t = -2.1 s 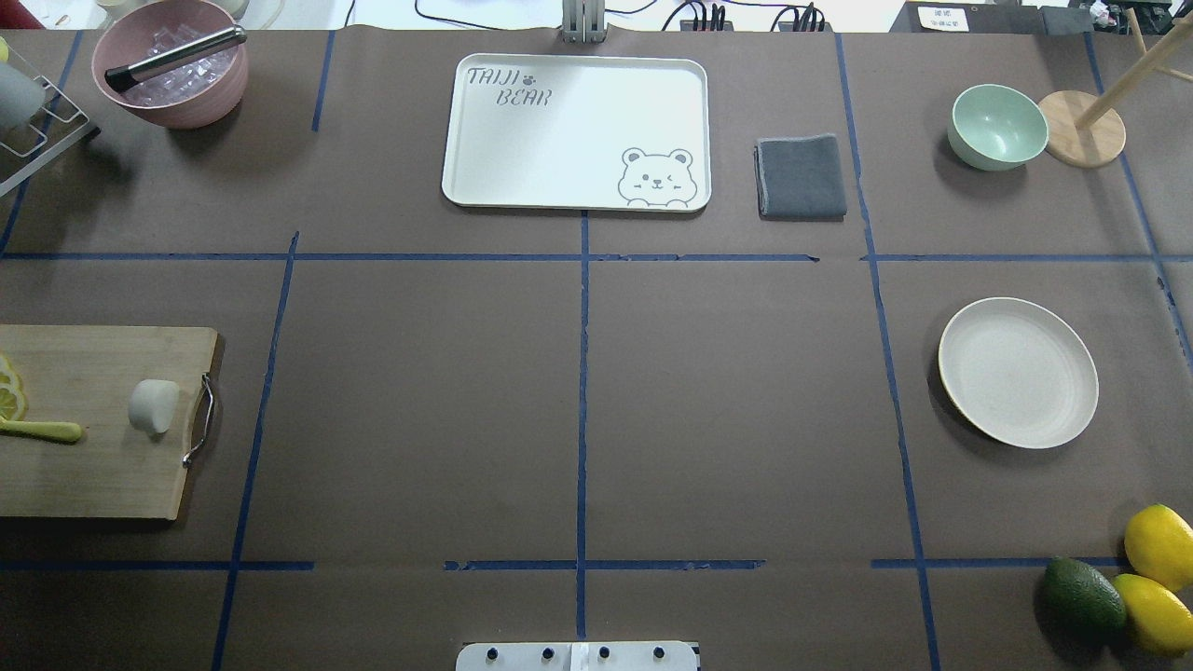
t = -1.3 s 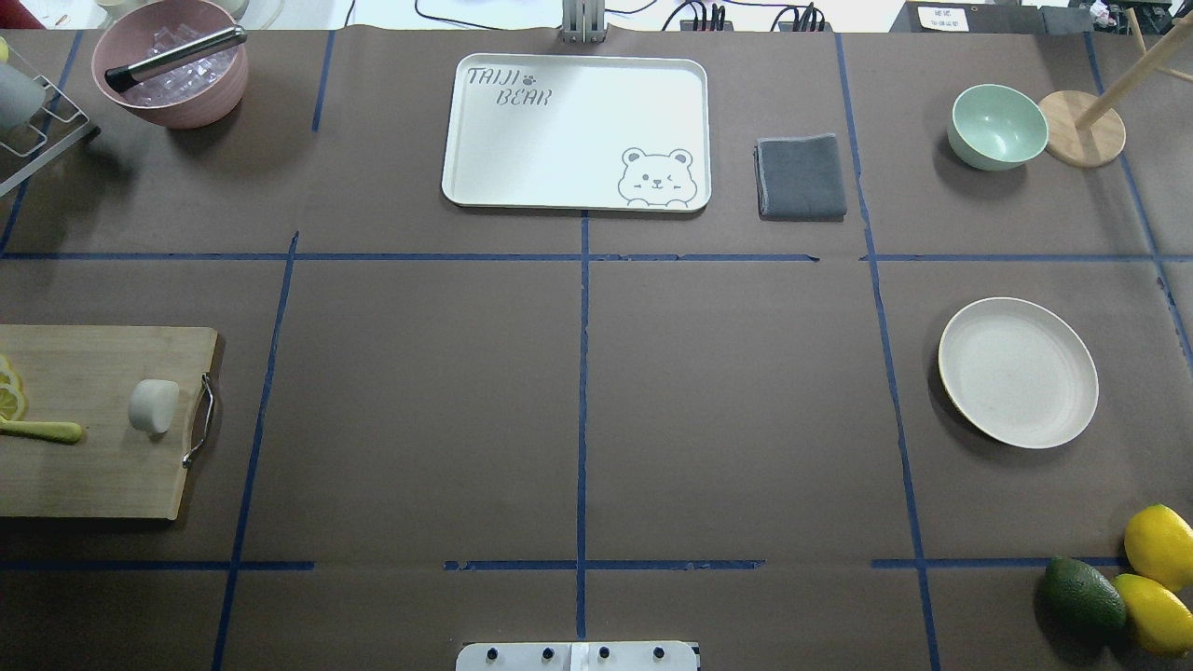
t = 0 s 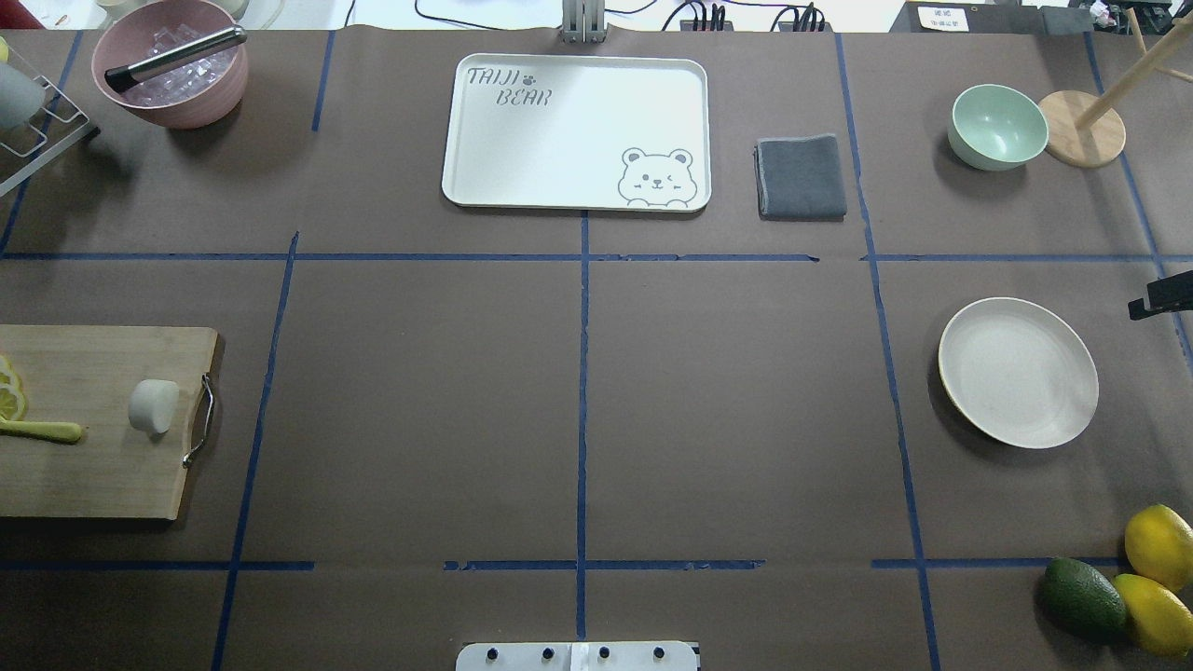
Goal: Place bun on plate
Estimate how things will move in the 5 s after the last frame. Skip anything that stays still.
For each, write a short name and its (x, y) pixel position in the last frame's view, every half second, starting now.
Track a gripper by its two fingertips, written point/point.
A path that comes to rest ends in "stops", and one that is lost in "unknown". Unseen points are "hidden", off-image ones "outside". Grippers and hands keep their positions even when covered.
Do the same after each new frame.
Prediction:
round white plate: (1018, 373) (1018, 373) (1018, 373) (1018, 373) (1004, 347) (984, 306) (912, 253) (736, 270) (626, 311) (596, 339) (589, 351)
robot's right gripper: (1135, 311)/outside (1077, 346)/(1142, 350) (1065, 367)/(1129, 369) (1067, 376)/(1109, 376) (1079, 375)/(1084, 375) (1084, 339)/(1087, 339) (991, 262)/(993, 263) (801, 289)/(803, 290) (683, 332)/(686, 333) (670, 357)/(673, 358) (663, 367)/(666, 368)

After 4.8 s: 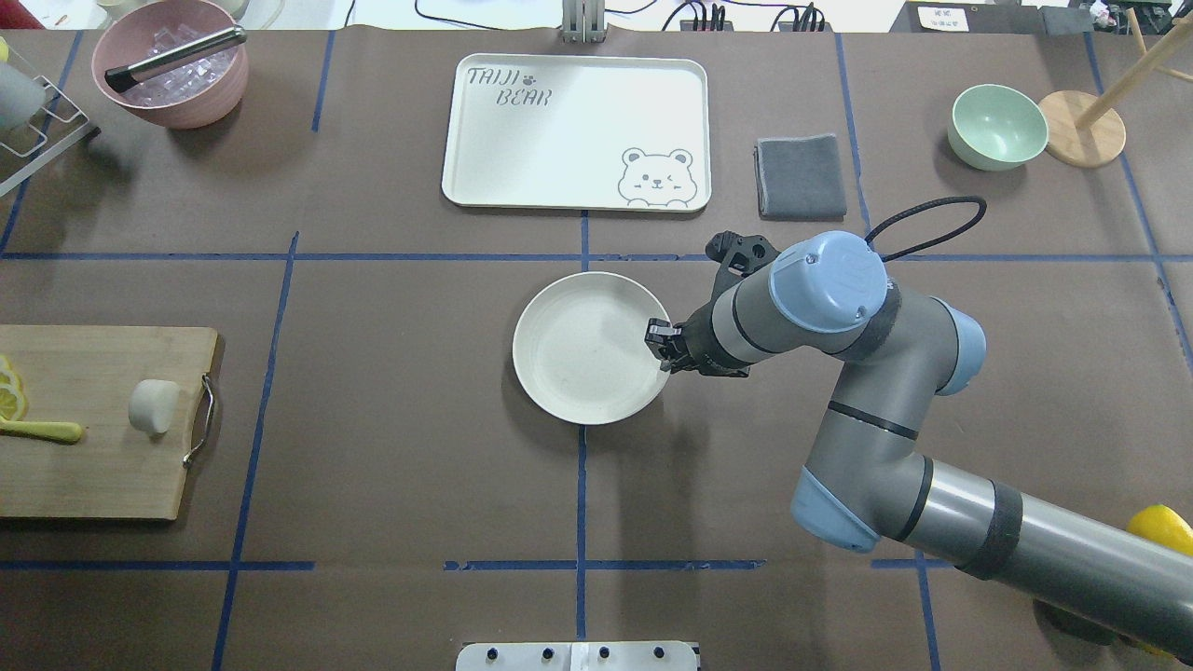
robot's left gripper: outside outside outside outside outside (6, 352)/(86, 349) (79, 383)/(155, 382) (110, 395)/(182, 394) (121, 409)/(190, 409) (121, 412)/(183, 411) (134, 412)/(173, 411)
robot's right gripper: (667, 363)/(670, 364) (659, 370)/(664, 372) (634, 355)/(682, 372) (671, 298)/(739, 322) (772, 271)/(850, 278) (894, 240)/(973, 240) (1002, 233)/(1081, 230) (1066, 234)/(1144, 229) stops

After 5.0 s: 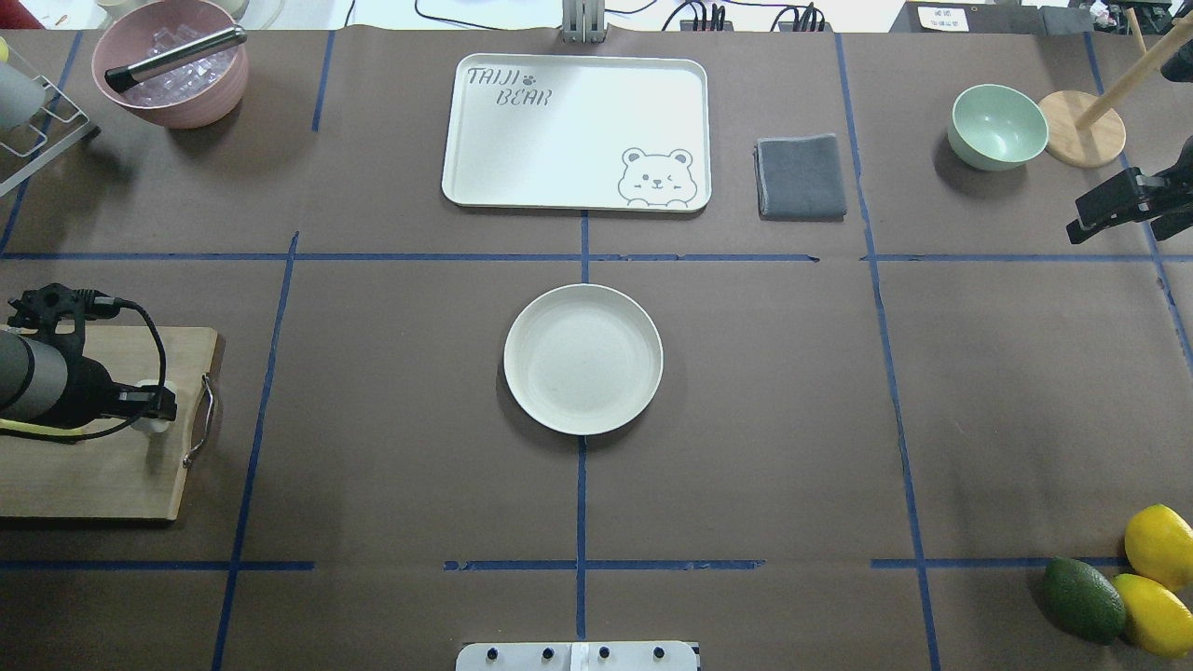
white bun: (153, 404) (153, 403) (161, 392) (306, 367) (399, 350) hidden hidden hidden (576, 365) stops
robot's left gripper: (135, 412)/(173, 411) (144, 410)/(166, 410) (151, 396)/(169, 396) (260, 341)/(281, 340) (466, 360)/(486, 358) (548, 367)/(566, 365) (571, 369)/(590, 367) (572, 369)/(594, 367) (554, 368)/(607, 365) (516, 331)/(584, 330) (335, 261)/(414, 270)
robot's right gripper: (1073, 237)/(1152, 233) (1074, 238)/(1152, 234) (1079, 243)/(1157, 240) (1090, 243)/(1169, 241) (1145, 244)/outside outside outside outside outside outside outside

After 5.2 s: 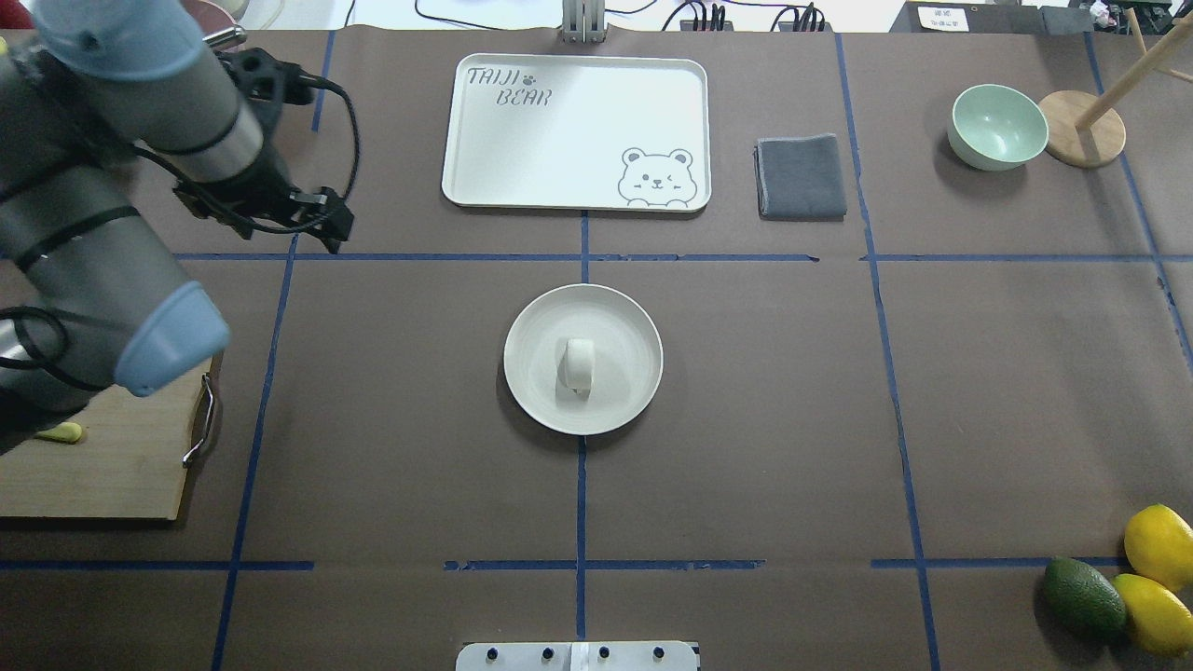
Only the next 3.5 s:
robot's left gripper: (253, 232)/(333, 246) outside/(70, 199) outside outside outside stops

